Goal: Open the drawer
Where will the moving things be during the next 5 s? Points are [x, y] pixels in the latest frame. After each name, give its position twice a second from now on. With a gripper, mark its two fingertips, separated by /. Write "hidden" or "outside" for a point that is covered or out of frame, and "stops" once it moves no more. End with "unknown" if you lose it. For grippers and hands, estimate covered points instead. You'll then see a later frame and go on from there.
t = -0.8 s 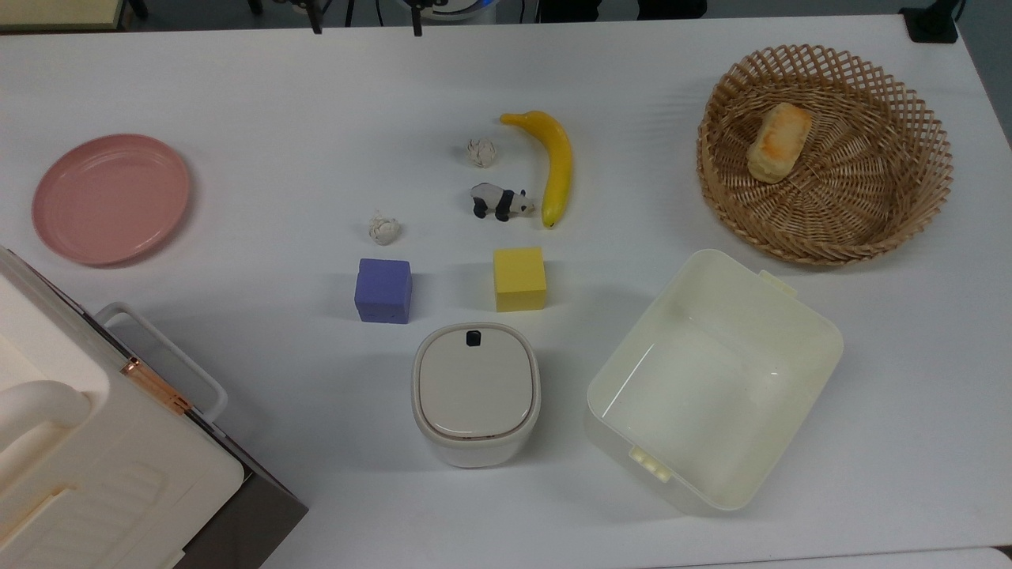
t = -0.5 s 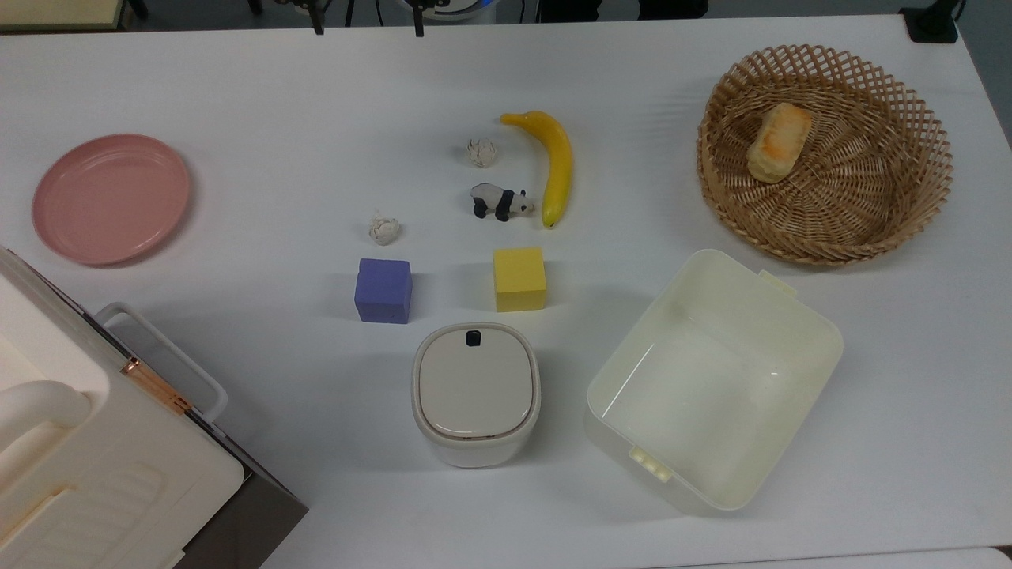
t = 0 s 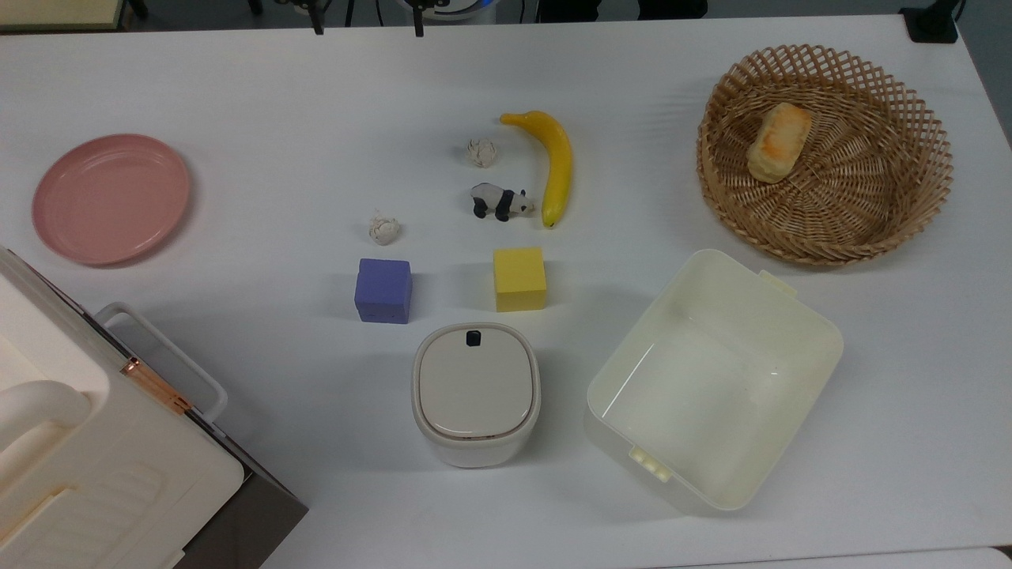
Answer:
gripper: [326, 28]/[417, 30] [326, 29]/[417, 31] [326, 31]/[417, 33] [321, 35]/[412, 31] [292, 77]/[382, 57] [256, 189]/[343, 167] [204, 275]/[287, 248] [162, 329]/[241, 302] [150, 354]/[213, 330] [161, 358]/[189, 347] [160, 355]/[172, 350]

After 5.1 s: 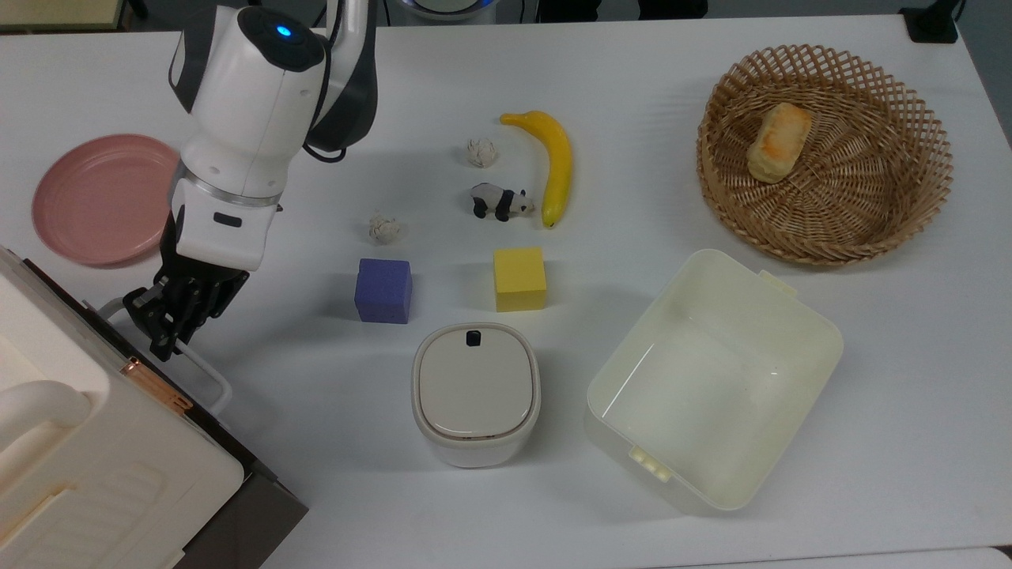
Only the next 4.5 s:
wooden drawer with white handle: [104, 414] [114, 405] [157, 366] [177, 346] stops
gripper: [160, 355]/[172, 350] [169, 347]/[181, 342] [215, 307]/[225, 302] [235, 288]/[245, 283] [223, 283]/[279, 263] [241, 242]/[313, 224] [311, 169]/[394, 151] [350, 107]/[438, 99] [351, 68]/[441, 70] [345, 64]/[434, 68]

